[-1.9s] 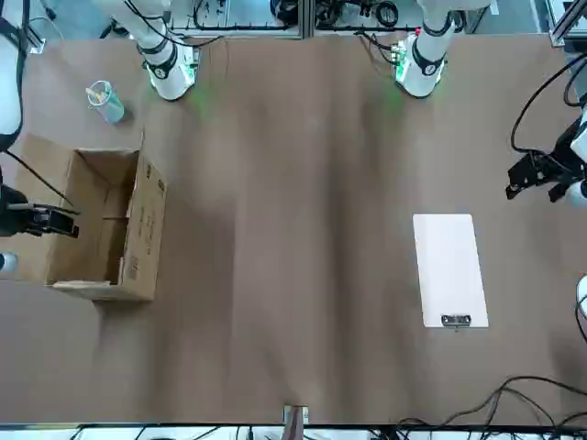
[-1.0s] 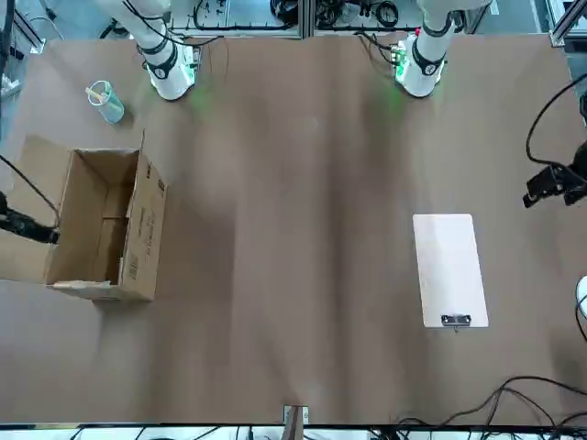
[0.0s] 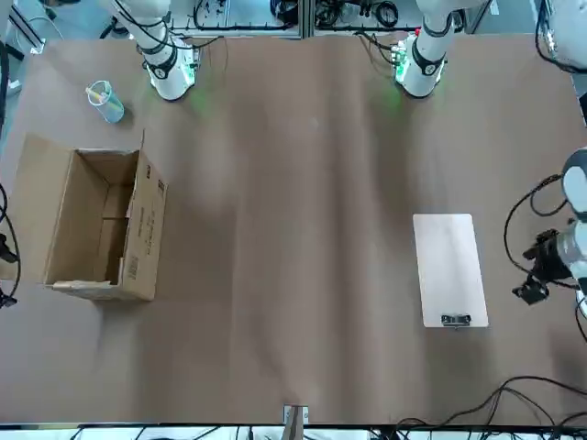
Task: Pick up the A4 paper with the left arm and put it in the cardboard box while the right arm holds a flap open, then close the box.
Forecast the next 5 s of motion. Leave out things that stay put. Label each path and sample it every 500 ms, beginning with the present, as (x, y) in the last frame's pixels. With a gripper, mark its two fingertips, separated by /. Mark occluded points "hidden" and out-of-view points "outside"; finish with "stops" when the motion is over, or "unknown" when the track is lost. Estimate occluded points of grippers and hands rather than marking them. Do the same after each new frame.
cardboard box: (97, 221) (97, 221) (97, 221) (97, 222) (97, 223) (97, 225) (103, 225) (125, 225) (157, 227) (192, 224) (227, 220)
white A4 paper with metal clip: (449, 270) (449, 270) (449, 270) (449, 270) (449, 270) (449, 270) (449, 271) (453, 271) (466, 265) (486, 254) (506, 243)
left gripper: (16, 258)/(16, 302) (32, 274)/(26, 318) (47, 274)/(40, 317) (50, 279)/(47, 310) (54, 285)/(53, 303) (56, 290)/(56, 299) (67, 292)/(67, 297) (93, 293)/(93, 298) (125, 293)/(125, 299) (161, 286)/(161, 292) (197, 279)/(196, 285)
right gripper: (514, 291)/(528, 304) (507, 332)/(522, 341) (484, 333)/(496, 343) (473, 329)/(482, 340) (461, 324)/(468, 337) (451, 321)/(459, 334) (444, 320)/(451, 330) (443, 317)/(446, 324) (449, 312)/(453, 319) (463, 307)/(467, 313) (477, 301)/(481, 308)

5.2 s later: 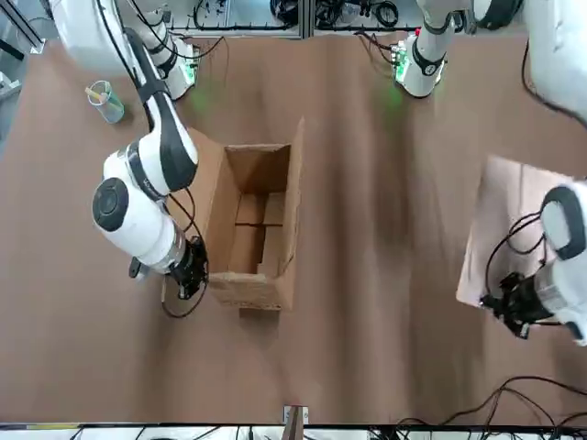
cardboard box: (241, 219) (257, 214) stops
white A4 paper with metal clip: (514, 238) (521, 197) (486, 184) (438, 179) (400, 169) (375, 172) (346, 180) (319, 187) (301, 189) (284, 194) (281, 203)
left gripper: (211, 276)/(210, 282) (227, 273)/(224, 280) (233, 273)/(229, 281) (232, 280)/(227, 289) (227, 294)/(220, 305) (229, 277)/(222, 285) (162, 282)/(154, 291) (92, 287)/(83, 297) (80, 267)/(76, 276) (79, 251)/(76, 260) (81, 251)/(79, 260)
right gripper: (482, 299)/(487, 306) (483, 262)/(488, 270) (451, 253)/(459, 261) (417, 252)/(426, 262) (389, 244)/(394, 256) (366, 245)/(370, 257) (337, 247)/(339, 258) (309, 249)/(309, 260) (292, 247)/(291, 258) (282, 253)/(281, 264) (279, 262)/(278, 273)

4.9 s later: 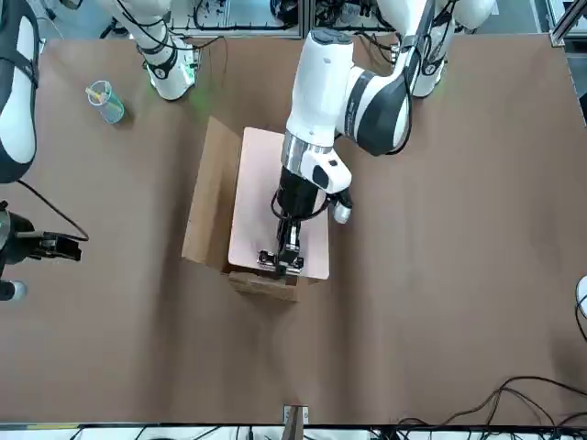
white A4 paper with metal clip: (282, 203) (277, 206) (272, 210) (268, 216) (265, 218) (263, 215) (259, 212) (259, 210) (262, 214) stops
left gripper: (81, 251)/(79, 260) (83, 251)/(81, 260) (83, 251)/(81, 260) (83, 251)/(81, 260) (83, 251)/(81, 260) (83, 251)/(81, 260) (83, 251)/(81, 260) (85, 251)/(83, 260) (85, 251)/(83, 261) (84, 252)/(82, 262) (76, 223)/(73, 233)
right gripper: (281, 262)/(280, 273) (274, 263)/(273, 274) (270, 265)/(268, 275) (264, 268)/(263, 278) (260, 268)/(259, 278) (256, 264)/(254, 274) (251, 259)/(249, 269) (250, 257)/(248, 267) (254, 262)/(252, 272) (257, 263)/(255, 272) (260, 265)/(258, 274)

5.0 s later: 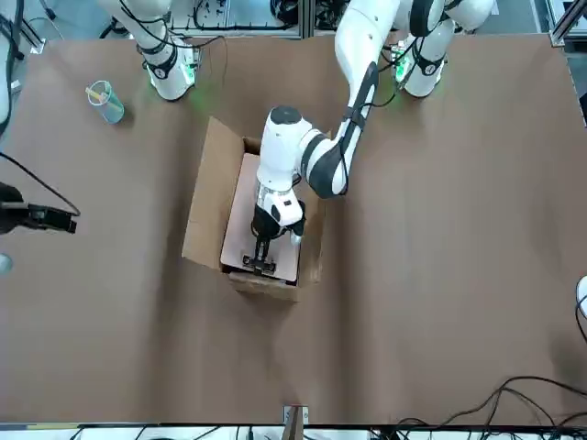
white A4 paper with metal clip: (265, 217) (265, 220) (266, 222) (266, 226) (268, 235) stops
left gripper: (76, 223)/(73, 233) (75, 216)/(72, 226) (74, 209)/(71, 219) (74, 203)/(70, 213) (76, 202)/(72, 212) (84, 194)/(81, 204) (93, 187)/(90, 197) (101, 180)/(98, 190) (124, 170)/(122, 181) (148, 161)/(146, 172) (174, 161)/(173, 172)
right gripper: (260, 265)/(258, 274) (260, 268)/(258, 277) (260, 270)/(258, 280) (260, 272)/(258, 282) (263, 269)/(261, 278) (274, 261)/(275, 268) (285, 253)/(290, 258) (296, 245)/(304, 248) (324, 262)/(333, 268) (352, 279)/(363, 288) (332, 279)/(341, 287)

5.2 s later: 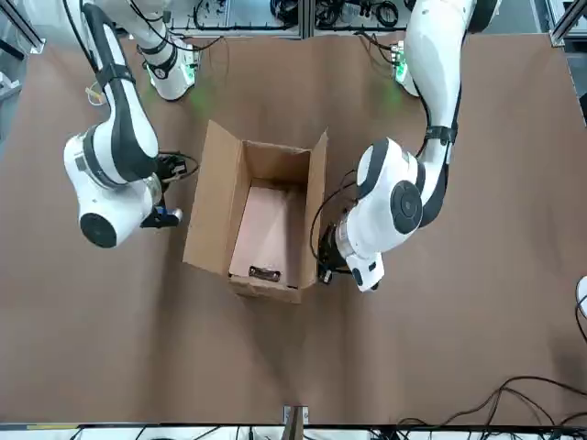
cardboard box: (258, 214) (253, 214) (253, 215) (257, 217) (264, 219) stops
left gripper: (185, 162)/(184, 172) (205, 152)/(205, 164) (208, 156)/(207, 167) (215, 151)/(214, 162) (231, 158)/(231, 167) (245, 176)/(245, 185) (254, 188)/(253, 197) (258, 190)/(257, 199) stops
right gripper: (319, 278)/(327, 284) (300, 268)/(309, 276) (287, 267)/(296, 275) (282, 270)/(291, 277) (281, 270)/(290, 278) (281, 270)/(290, 278) (286, 267)/(295, 274) (329, 277)/(340, 285) (405, 293)/(420, 303) (475, 287)/(491, 298) (499, 264)/(509, 274)

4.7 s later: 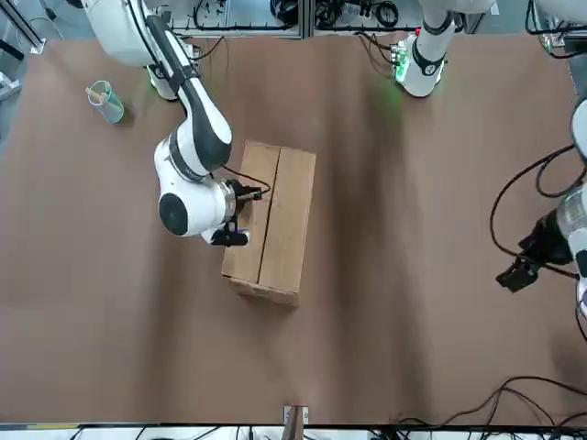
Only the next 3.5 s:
left gripper: (261, 191)/(260, 200) (260, 187)/(260, 196) (241, 185)/(239, 195) (199, 203)/(194, 214) (118, 234)/(113, 244) (58, 239)/(55, 249) (54, 215)/(49, 225) (61, 189)/(56, 200)
right gripper: (497, 280)/(512, 291) (501, 254)/(507, 263) (487, 222)/(492, 232) (473, 201)/(476, 210) (465, 196)/(469, 205) (464, 197)/(467, 206) (464, 201)/(467, 210) (465, 202)/(468, 211)

